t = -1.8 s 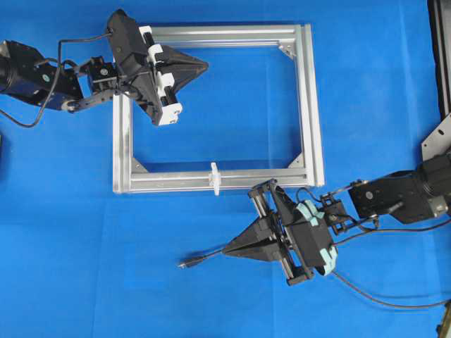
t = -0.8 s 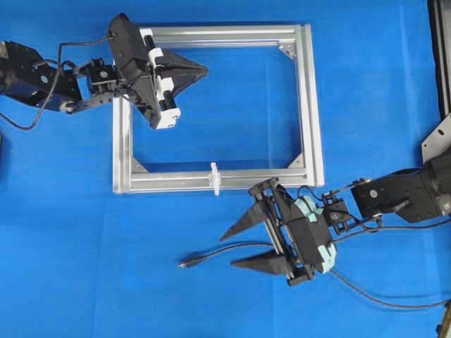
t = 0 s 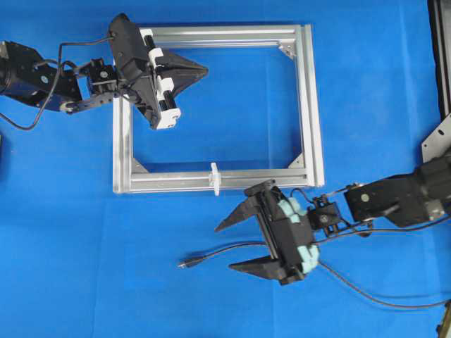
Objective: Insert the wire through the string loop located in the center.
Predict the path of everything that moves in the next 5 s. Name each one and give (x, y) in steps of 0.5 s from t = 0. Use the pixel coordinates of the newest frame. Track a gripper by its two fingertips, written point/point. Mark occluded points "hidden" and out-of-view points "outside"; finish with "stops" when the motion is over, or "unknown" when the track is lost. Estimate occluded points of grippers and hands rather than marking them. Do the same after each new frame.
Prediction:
black wire with USB plug: (321, 265) (321, 265) (321, 265) (320, 258) (319, 257) (319, 256) (320, 254) (320, 253) (320, 253) (320, 253) (324, 251)
robot's right gripper: (231, 274)/(216, 230) (218, 271)/(206, 230) (216, 268)/(206, 231) (211, 250)/(210, 249) stops

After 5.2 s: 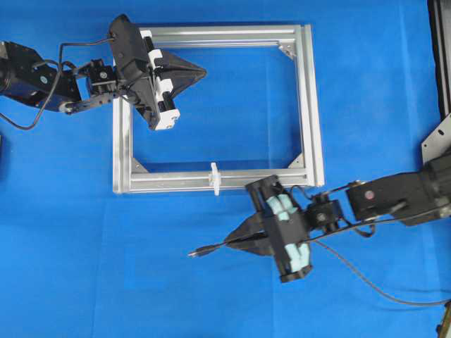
black wire with USB plug: (328, 249) (350, 232) (353, 225) (351, 212) (347, 198) (346, 193) (346, 193) (346, 193) (346, 193) (340, 195) (327, 200)
robot's right gripper: (226, 247)/(226, 246) (266, 233)/(266, 232) (269, 230)/(269, 228) (262, 185)/(262, 183) (262, 176)/(262, 175) (262, 176)/(262, 175) (262, 176)/(262, 175) (262, 176)/(262, 174) (262, 176)/(262, 175) (256, 176)/(256, 175) (228, 182)/(228, 181)

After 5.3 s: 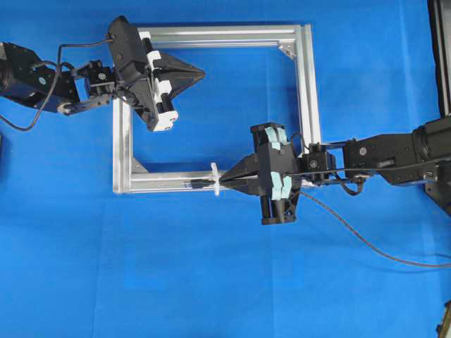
robot's left gripper: (200, 77)/(201, 80) (200, 77)/(201, 80) (203, 135)/(203, 139) (197, 167)/(197, 171) (197, 171)/(197, 174) (197, 153)/(195, 200) (194, 155)/(192, 202) (191, 158)/(190, 203) stops

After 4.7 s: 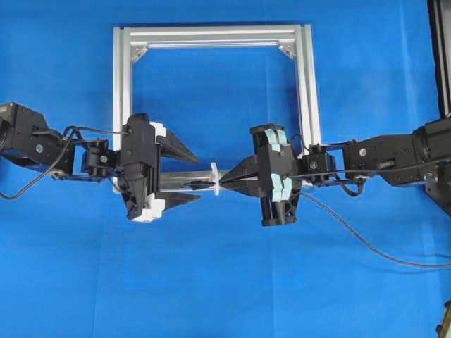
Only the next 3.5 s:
black wire with USB plug: (319, 203) (320, 201) (319, 200) (317, 199) (314, 198) (295, 213) (272, 228) (266, 225)
robot's left gripper: (194, 159)/(192, 203) (193, 168)/(193, 190) (193, 176)/(193, 182) (193, 174)/(193, 181) (193, 174)/(193, 181) (153, 179)/(152, 185) (103, 176)/(102, 183) (94, 176)/(93, 182)
robot's right gripper: (221, 185)/(221, 184) (221, 185)/(221, 183) (221, 183)/(221, 182) (223, 206)/(221, 164) (223, 210)/(220, 161) (223, 212)/(220, 163) (223, 215)/(220, 166) (223, 216)/(220, 166)

